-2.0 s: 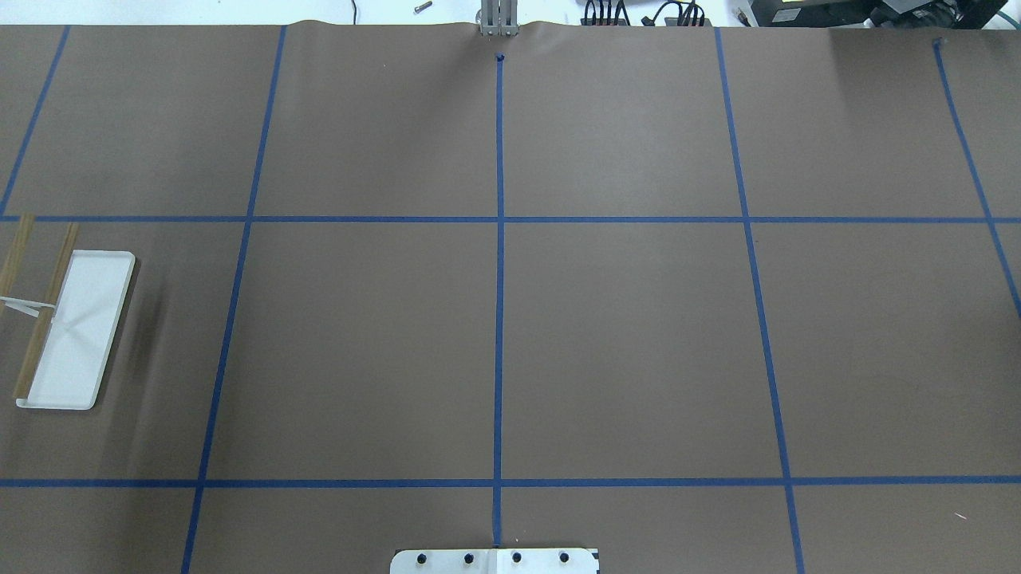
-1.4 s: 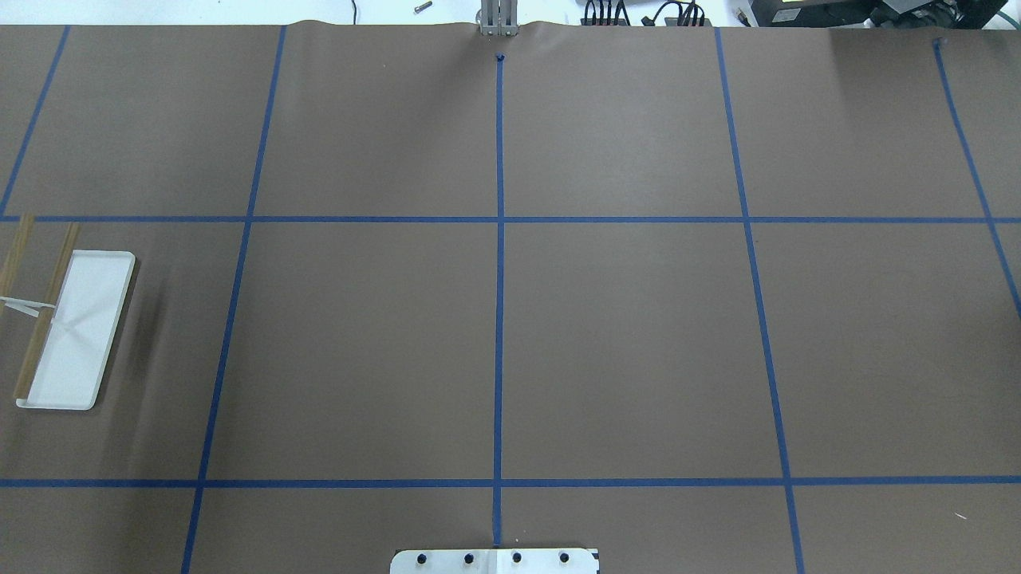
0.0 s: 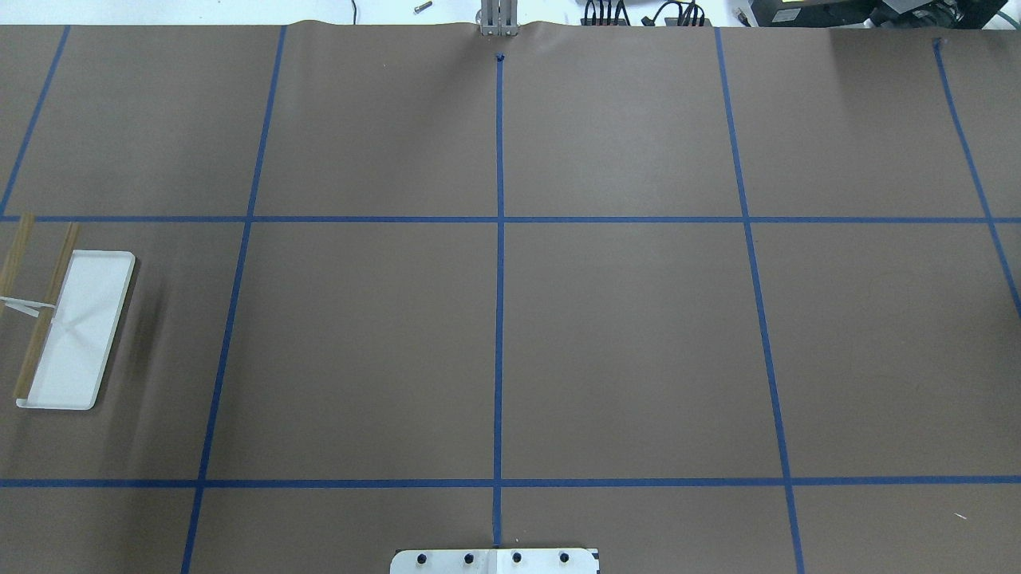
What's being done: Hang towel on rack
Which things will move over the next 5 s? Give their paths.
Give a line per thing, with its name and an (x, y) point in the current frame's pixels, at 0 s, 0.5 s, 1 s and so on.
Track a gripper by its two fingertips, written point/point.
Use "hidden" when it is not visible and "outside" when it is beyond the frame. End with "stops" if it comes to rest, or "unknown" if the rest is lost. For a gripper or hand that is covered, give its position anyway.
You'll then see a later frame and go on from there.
blue towel: hidden hidden (1010, 176) (937, 120) (828, 134) (716, 152) (661, 166) (633, 178) (605, 191) (577, 210) (553, 224)
robot's left gripper: outside outside outside outside (30, 101)/(79, 53) (124, 122)/(171, 74) (232, 125)/(276, 60) (327, 149)/(362, 74) (402, 164)/(422, 84) (441, 180)/(455, 99) (475, 194)/(485, 112)
robot's right gripper: outside outside outside (1000, 62)/(1000, 61) (848, 59)/(849, 59) (739, 89)/(739, 89) (690, 112)/(691, 112) (666, 120)/(667, 119) (631, 140)/(632, 140) (595, 167)/(596, 167) (572, 182)/(573, 181)

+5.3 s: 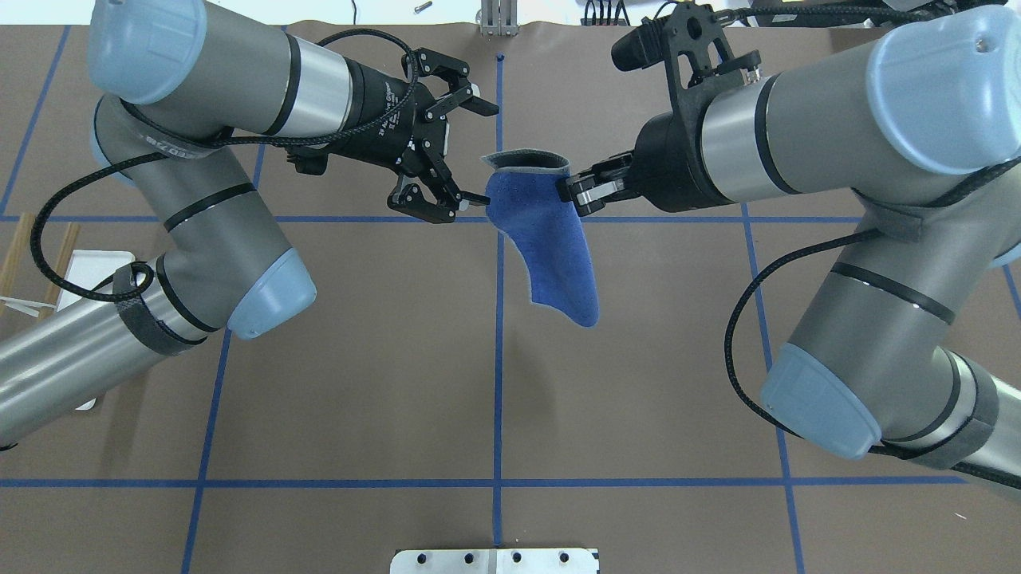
blue towel: (546, 230) (544, 231) (541, 235) (537, 240) (534, 243) (533, 245) (517, 241) (493, 234) (470, 227) (381, 219) (267, 226)
robot's left gripper: (484, 199)/(493, 117) (489, 208)/(497, 125) (493, 215)/(501, 134) (492, 219)/(500, 137) (492, 222)/(500, 142) (497, 224)/(504, 162) (505, 199)/(506, 192) (494, 200)/(494, 197) (464, 181)/(464, 178) (368, 181)/(369, 179) (240, 199)/(241, 198)
robot's right gripper: (563, 188)/(564, 188) (559, 191)/(560, 190) (551, 201)/(551, 201) (547, 205)/(548, 205) (543, 207)/(544, 206) (540, 209)/(541, 208) (540, 209)/(541, 208) (548, 200)/(550, 198) (596, 198)/(648, 173) (721, 180)/(787, 157) (853, 177)/(923, 161)

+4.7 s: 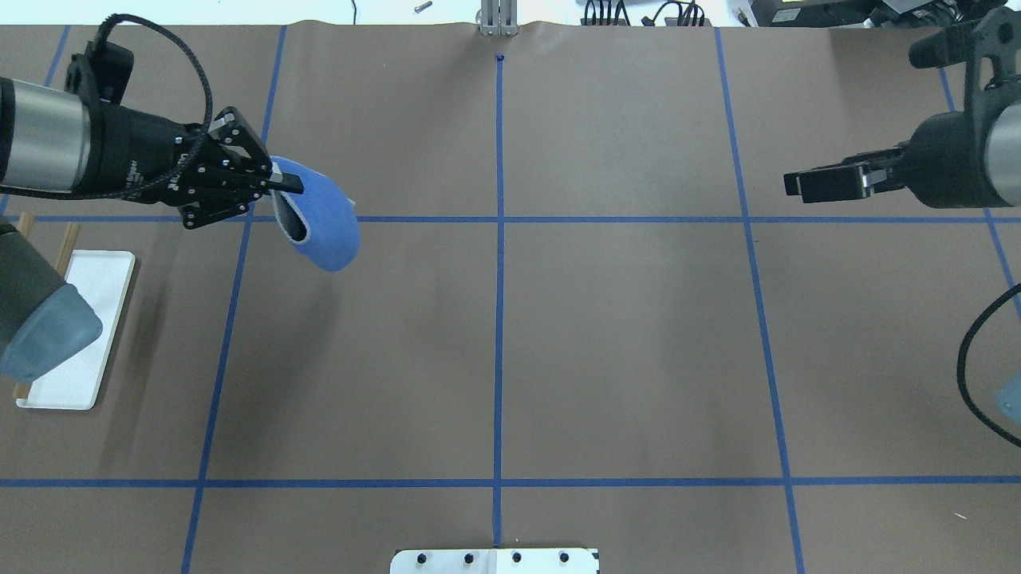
blue towel: (317, 214) (218, 238) (118, 263) (61, 296) (52, 305) (51, 308) (50, 301) (53, 297) (63, 304) stops
robot's left gripper: (302, 188)/(303, 186) (179, 219)/(180, 218) (58, 246)/(59, 245) (0, 286)/(1, 285) outside outside outside outside outside outside outside
robot's right gripper: (787, 181)/(854, 162) (918, 176)/(989, 155) (969, 182)/outside (970, 183)/outside (968, 183)/outside (966, 181)/outside (964, 178)/outside (962, 175)/outside (962, 174)/outside (966, 169)/outside (968, 166)/outside

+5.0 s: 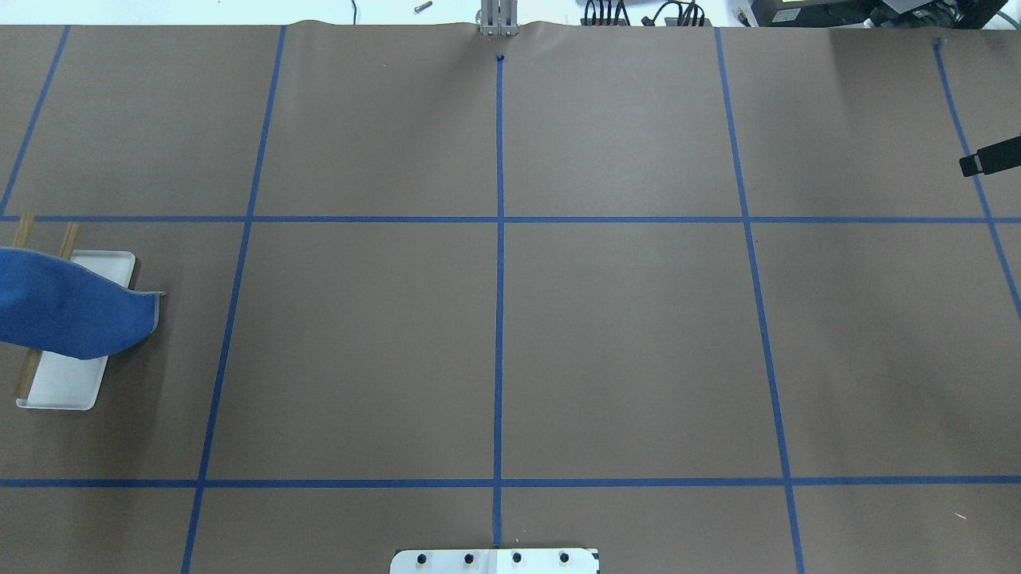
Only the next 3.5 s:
robot's right gripper: (968, 166)/outside (991, 158)/outside (1015, 154)/outside outside outside outside stops

